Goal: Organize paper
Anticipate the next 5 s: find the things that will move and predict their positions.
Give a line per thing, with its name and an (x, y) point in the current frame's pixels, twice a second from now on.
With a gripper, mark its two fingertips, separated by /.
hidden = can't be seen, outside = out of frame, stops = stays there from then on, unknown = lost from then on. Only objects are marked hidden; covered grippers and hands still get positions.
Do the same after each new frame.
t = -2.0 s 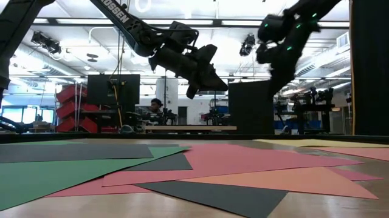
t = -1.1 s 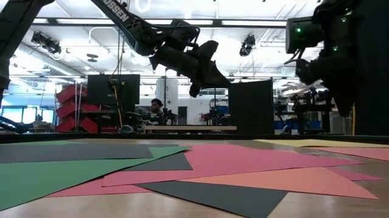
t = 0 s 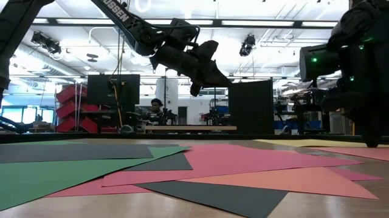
robot's right gripper: (372, 147)/(372, 147) (369, 147)/(369, 147) (369, 147)/(369, 147) (368, 147)/(368, 147) (347, 130)/(347, 130) (256, 124)/(256, 124) (247, 140)/(247, 140) (258, 140)/(258, 140) (249, 132)/(249, 132) (248, 121)/(248, 121) (250, 127)/(250, 127)

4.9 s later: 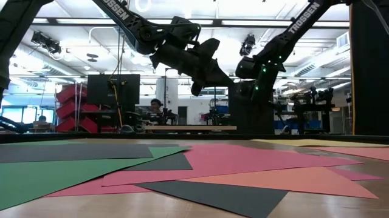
robot's left gripper: (233, 84)/(233, 84) (234, 83)/(234, 83) (234, 83)/(234, 83) (234, 83)/(234, 83) (234, 83)/(234, 83) (233, 84)/(233, 84) (214, 79)/(214, 79) (210, 84)/(210, 84) (211, 81)/(211, 81) (213, 104)/(213, 104) (223, 114)/(223, 114)
robot's right gripper: (249, 127)/(249, 127) (250, 136)/(250, 136) (253, 140)/(253, 140) (257, 140)/(257, 140) (255, 140)/(255, 140) (249, 134)/(249, 134) (242, 98)/(242, 98) (261, 90)/(261, 90) (298, 115)/(298, 116) (331, 130)/(330, 135) (300, 142)/(303, 143)

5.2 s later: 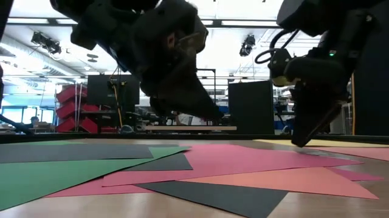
pink paper sheet: (220, 161) (220, 161) (220, 159) (222, 156) (226, 152) (222, 154) (224, 153) (226, 152) (225, 150) (224, 149) (220, 150)
orange paper sheet: (258, 173) (257, 173) (249, 173) (243, 172) (242, 168) (242, 166) (243, 168) (244, 170) (244, 167) (245, 164) (245, 160)
black paper sheet: (219, 180) (219, 180) (212, 181) (207, 182) (207, 182) (207, 182) (207, 182) (207, 182) (208, 183) (209, 183) (210, 186)
robot's left gripper: (221, 121)/(221, 121) (212, 136)/(212, 136) (201, 146)/(201, 146) (188, 156)/(188, 156) stops
robot's right gripper: (295, 144)/(299, 146) (290, 161)/(296, 163) (288, 149)/(293, 154) (273, 133)/(277, 145) (281, 118)/(284, 134) (263, 107)/(269, 127) (252, 120)/(258, 133) (262, 125)/(263, 128) (264, 116)/(265, 121) (260, 110)/(261, 114) (260, 115)/(260, 115)

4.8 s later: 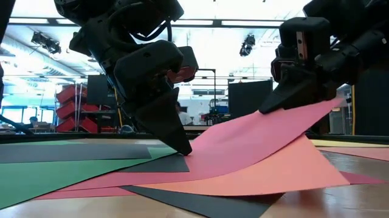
pink paper sheet: (224, 150) (215, 151) (213, 167) (214, 165) (205, 159) (197, 152) (182, 147) (168, 144) stops
orange paper sheet: (245, 163) (246, 156) (246, 183) (249, 180) (241, 167) (250, 170) (255, 175) (258, 181) stops
black paper sheet: (210, 183) (210, 191) (199, 194) (200, 190) (216, 170) (234, 171) (245, 160) (250, 147) stops
pink paper sheet: (202, 173) (198, 180) (197, 182) (199, 178) (207, 164) (209, 168) (215, 161) (222, 150) stops
robot's left gripper: (189, 155)/(189, 155) (187, 156)/(187, 156) (184, 156)/(185, 155) (187, 154)/(187, 154) (192, 151)/(192, 151) (185, 152)/(186, 152) (177, 146)/(177, 147) (175, 122)/(175, 122) (198, 70)/(198, 69) (227, 113)/(227, 113) (227, 124)/(227, 124)
robot's right gripper: (261, 115)/(261, 115) (258, 95)/(258, 95) (277, 91)/(277, 91) (326, 94)/(326, 94) (281, 145)/(281, 145) (322, 190)/(322, 190) outside outside (346, 95)/(346, 95) outside outside

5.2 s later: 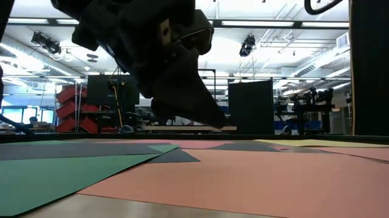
orange paper sheet: (258, 181) (257, 181) (255, 180) (252, 179) (250, 178) (247, 178) (244, 178) (234, 160) (229, 137) (224, 129) (227, 131)
black paper sheet: (116, 154) (116, 154) (114, 154) (113, 154) (111, 154) (109, 154) stops
robot's left gripper: (225, 125)/(225, 125) (188, 159)/(188, 159) (190, 157)/(190, 157) (190, 158)/(190, 158) (178, 164)/(178, 164) (179, 153)/(179, 153) (141, 151)/(141, 151) (163, 187)/(163, 187) (167, 187)/(167, 187) stops
robot's right gripper: outside outside outside outside outside outside (385, 173)/outside (367, 168)/(386, 192) (320, 143)/(339, 170) (298, 118)/(315, 150) (281, 107)/(292, 135)

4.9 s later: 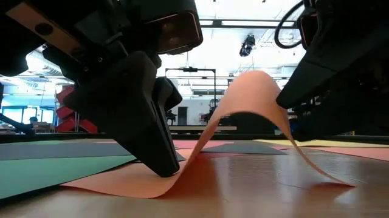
orange paper sheet: (222, 126) (246, 149) (254, 153) (257, 154) (256, 151) (256, 147) (262, 148) (266, 144) (269, 137) (275, 126) (284, 114)
robot's left gripper: (166, 188)/(166, 188) (166, 188)/(166, 188) (167, 188)/(167, 188) (167, 188)/(167, 188) (168, 187)/(168, 187) (174, 168)/(172, 168) (213, 76)/(211, 70) (219, 87)/(212, 72) (225, 114)/(218, 99) (215, 112)/(207, 98) (224, 98)/(224, 98)
robot's right gripper: (282, 109)/(295, 137) (298, 143)/(308, 162) (269, 105)/(274, 137) (271, 115)/(276, 137) (267, 96)/(271, 113) (268, 104)/(268, 104) (298, 89)/(298, 89) (304, 80)/(304, 80) (306, 71)/(306, 71) (307, 72)/(307, 72) (311, 50)/(311, 50)

